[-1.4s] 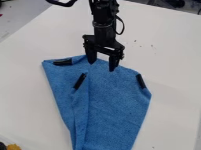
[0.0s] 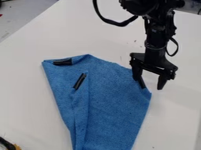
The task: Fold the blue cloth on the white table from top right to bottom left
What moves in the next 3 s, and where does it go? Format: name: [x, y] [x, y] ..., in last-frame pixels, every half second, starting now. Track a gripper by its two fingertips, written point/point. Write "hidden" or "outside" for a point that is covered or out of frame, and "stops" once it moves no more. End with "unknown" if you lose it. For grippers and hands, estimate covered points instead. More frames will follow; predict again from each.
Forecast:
blue cloth: [98, 100] [98, 100] [97, 100] [92, 99] [82, 100] [80, 101] [79, 101]
black robot gripper: [136, 80]/[159, 90] [139, 83]/[151, 87] [138, 80]/[143, 81] [124, 69]/[128, 69] [84, 70]/[89, 70] [57, 91]/[61, 91] [56, 98]/[60, 97]

